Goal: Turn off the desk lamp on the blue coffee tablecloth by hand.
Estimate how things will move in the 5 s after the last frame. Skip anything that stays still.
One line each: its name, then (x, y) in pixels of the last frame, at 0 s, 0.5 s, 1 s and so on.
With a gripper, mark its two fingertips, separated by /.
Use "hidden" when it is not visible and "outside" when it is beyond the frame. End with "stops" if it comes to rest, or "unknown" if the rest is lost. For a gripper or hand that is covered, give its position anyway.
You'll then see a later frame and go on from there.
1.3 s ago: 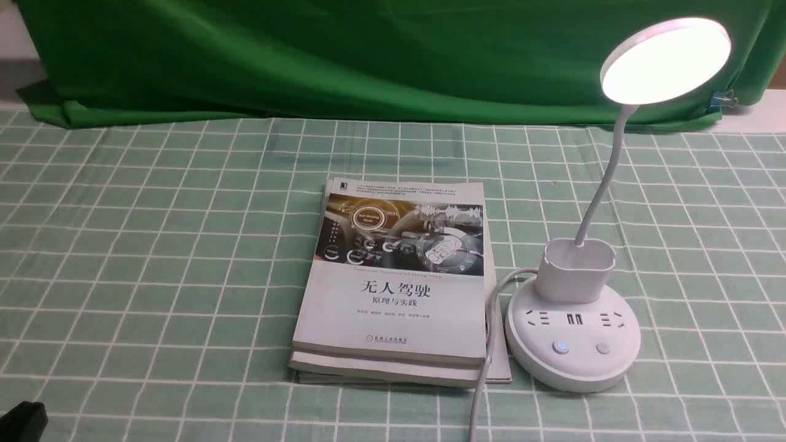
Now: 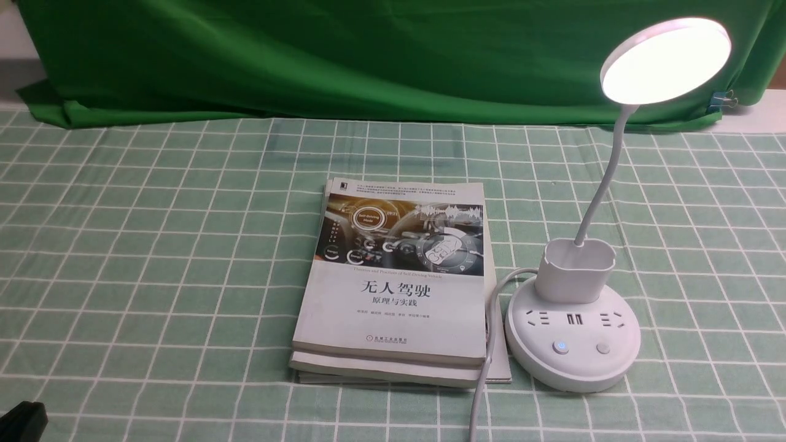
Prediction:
robot's right gripper: outside outside (730, 373)/(736, 373) (615, 343)/(620, 342) (599, 351)/(604, 350) (599, 333)/(602, 333) (595, 345)/(599, 345) (604, 329)/(608, 328) (608, 343)/(611, 342) (613, 318)/(616, 317) (693, 378)/(697, 377)

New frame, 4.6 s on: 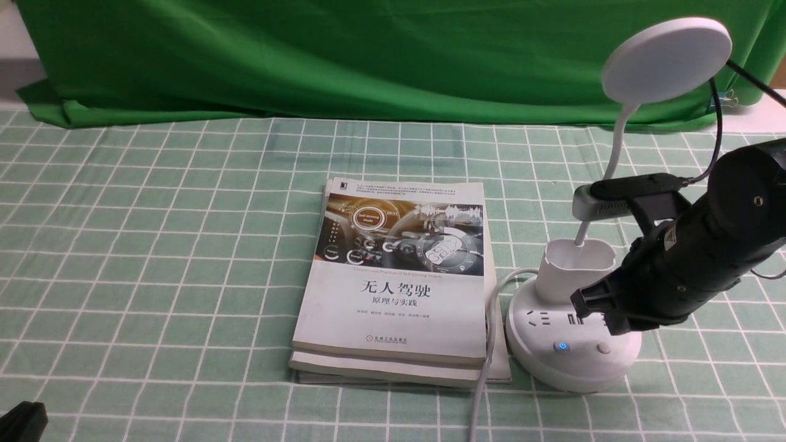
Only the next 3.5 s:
robot's right gripper: (616, 321)/(619, 320) (715, 397)/(719, 396) outside outside outside outside stops

